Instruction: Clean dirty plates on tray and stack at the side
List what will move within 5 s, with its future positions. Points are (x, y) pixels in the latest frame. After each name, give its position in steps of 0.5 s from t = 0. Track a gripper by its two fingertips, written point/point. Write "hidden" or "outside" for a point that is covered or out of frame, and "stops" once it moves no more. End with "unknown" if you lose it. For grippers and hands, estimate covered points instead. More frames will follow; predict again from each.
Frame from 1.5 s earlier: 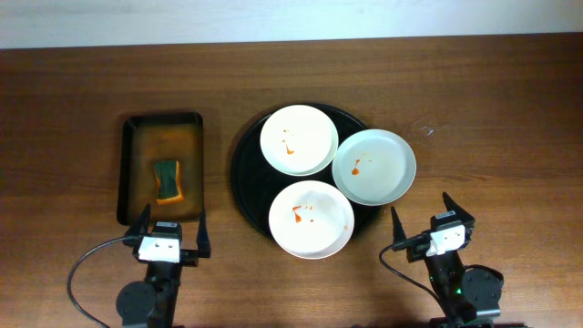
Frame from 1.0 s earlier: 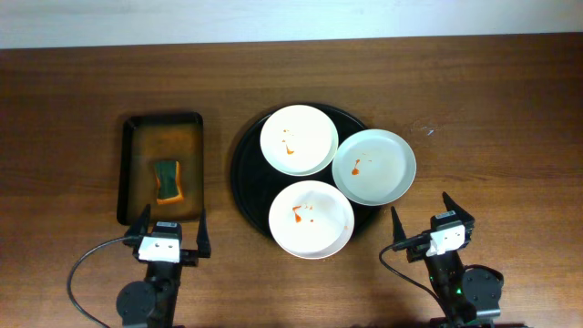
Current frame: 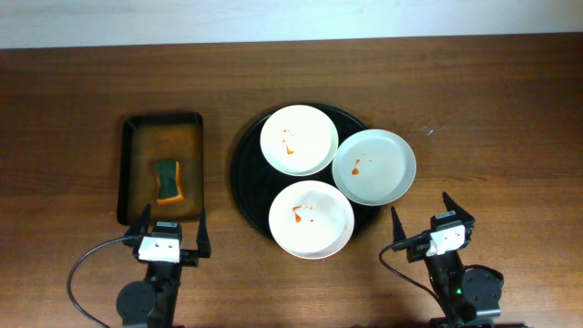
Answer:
robot's left gripper: (152, 206)/(202, 211) (151, 206)/(202, 211) (150, 208)/(201, 212) (144, 196)/(195, 200) (157, 192)/(206, 198) (149, 150)/(194, 153) (151, 182)/(182, 178) (156, 179)/(179, 176) (157, 184)/(178, 182) (168, 186)/(170, 185) (163, 175)/(163, 175)
robot's right gripper: (395, 208)/(442, 195) (396, 207)/(443, 195) (397, 208)/(444, 197) (400, 202)/(447, 193) (391, 175)/(435, 167) stops

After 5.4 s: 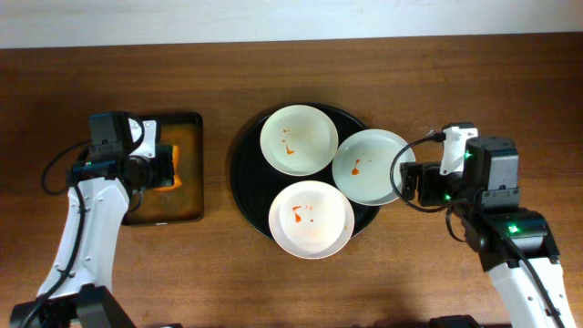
green and orange sponge: (168, 168) (170, 167) (174, 164) (263, 166) (295, 182) (320, 200) (321, 209) (323, 217) (318, 222) (297, 224) (305, 235)
pinkish white plate: (312, 220) (312, 220) (312, 220) (312, 220) (312, 220) (312, 220) (309, 225) (306, 230) (305, 233) stops
robot's left gripper: (165, 170)/(165, 170) (167, 170)/(167, 170) (172, 166)/(172, 166) (260, 168)/(260, 168) (290, 182)/(290, 182) (314, 200)/(314, 200) (318, 210)/(318, 210) (321, 219)/(321, 219) (315, 221)/(315, 221) (295, 224)/(295, 224) (303, 237)/(303, 237)
robot's right gripper: (404, 166)/(451, 164) (398, 184)/(443, 183) (392, 190)/(436, 189) (370, 211)/(396, 215) (344, 230)/(366, 234) (345, 236)/(364, 241) (337, 237)/(348, 240) (344, 239)/(345, 239) stops

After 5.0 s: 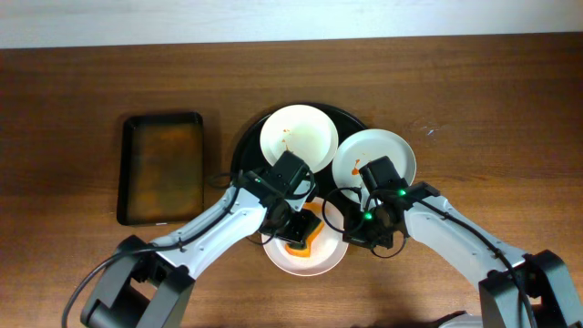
green and orange sponge: (305, 235) (282, 205) (281, 180) (260, 179) (259, 179) (254, 177) (249, 175) (248, 175) (248, 174) (261, 160) (308, 159)
pinkish white plate: (305, 236) (306, 230) (310, 232) (329, 218) (333, 202) (325, 189) (316, 176) (326, 173) (299, 220) stops
robot's left gripper: (303, 237)/(303, 237) (281, 204)/(281, 204) (278, 183)/(278, 183) (258, 179)/(258, 179) (254, 180)/(254, 180) (245, 176)/(245, 176) (245, 176)/(245, 176) (245, 176)/(245, 176) (245, 175)/(245, 175) (257, 161)/(257, 161) (328, 129)/(328, 129)
robot's right gripper: (345, 239)/(345, 240) (346, 241)/(346, 241) (350, 243)/(350, 243) (368, 217)/(368, 217) (379, 181)/(379, 181) (364, 166)/(364, 165) (355, 164)/(355, 164) (366, 177)/(367, 176) (340, 217)/(341, 217) (381, 180)/(404, 186) (411, 170)/(428, 177)

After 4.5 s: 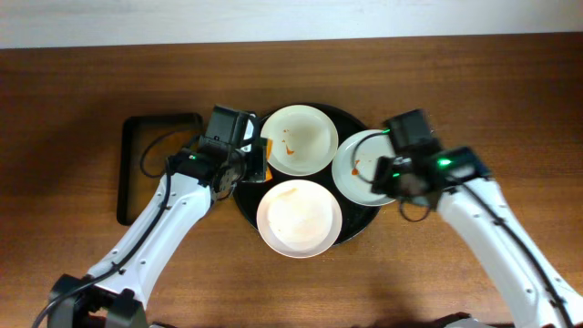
green and orange sponge: (261, 160) (308, 159) (355, 158) (375, 166) (373, 175) (368, 181) (361, 168) (354, 155) (317, 149) (279, 142) (342, 184)
pale blue plate: (373, 168) (373, 170) (373, 171) (374, 174) (374, 176) (373, 178) (376, 176) (380, 175) (377, 174) (373, 172) (353, 163)
robot's left gripper: (257, 161)/(257, 161) (328, 129)/(328, 129) (367, 158)/(367, 158) (375, 172)/(375, 172) (364, 165)/(364, 165) (369, 184)/(369, 184) (350, 173)/(350, 173) (351, 149)/(351, 149) (281, 140)/(281, 140) (276, 143)/(276, 143) (349, 184)/(349, 184)
robot's right gripper: (381, 180)/(404, 186) (411, 170)/(428, 177) (410, 181)/(414, 183) (412, 185)/(412, 185) (411, 186)/(411, 186) (411, 187)/(411, 187) (410, 188)/(410, 188) (420, 188)/(420, 188) (425, 160)/(425, 160) (405, 156)/(405, 156) (383, 161)/(383, 161)

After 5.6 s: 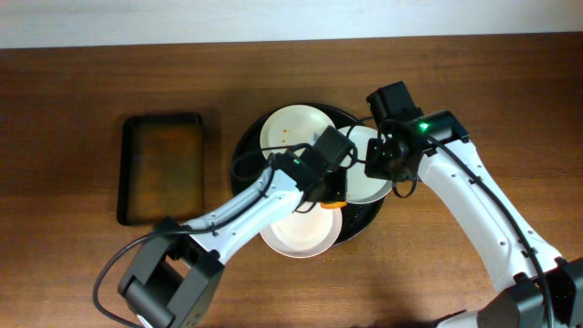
green and orange sponge: (334, 187) (331, 156) (333, 153) (333, 153) (333, 149) (333, 123) (335, 139) (332, 146) (335, 155) (302, 143) (250, 144)
pinkish white plate: (299, 219) (299, 219) (296, 218) (284, 212) stops
pale blue plate: (356, 165) (347, 158) (346, 158) (347, 161) (349, 159) (350, 164) stops
robot's left gripper: (332, 188)/(332, 188) (330, 153)/(330, 153) (329, 152)/(329, 152) (330, 153)/(330, 153) (321, 149)/(321, 149) (327, 122)/(327, 122) (327, 145)/(327, 145) (319, 137)/(319, 137) (338, 165)/(338, 165) (312, 134)/(312, 134) (236, 145)/(236, 145)
robot's right gripper: (387, 168)/(387, 168) (395, 147)/(408, 149) (377, 163)/(392, 165) (387, 165)/(387, 165) (387, 166)/(387, 166) (388, 167)/(388, 167) (389, 168)/(389, 168) (389, 169)/(389, 169) (389, 170)/(390, 170) (391, 174)/(396, 174) (358, 184)/(372, 189)

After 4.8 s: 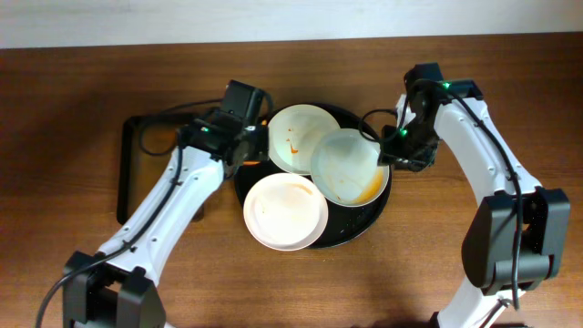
green and orange sponge: (256, 143) (241, 145) stops
pinkish white plate: (286, 211) (286, 211) (287, 213) (293, 215) (295, 216) (283, 215) (272, 212) stops
pale blue plate: (350, 168) (350, 168) (353, 159) (349, 160) (346, 161) (340, 167) (364, 157) (373, 164) (371, 156) (370, 150) (394, 146)
robot's left gripper: (252, 142)/(252, 142) (236, 145)/(236, 145) stops
robot's right gripper: (379, 164)/(393, 167) (343, 207)/(357, 215) (345, 196)/(356, 204) (366, 173)/(380, 179) (368, 187)/(381, 192) (370, 189)/(370, 189) (409, 156)/(409, 156) (409, 153)/(409, 152) (397, 145)/(397, 145) (399, 142)/(399, 142) (428, 138)/(428, 138)

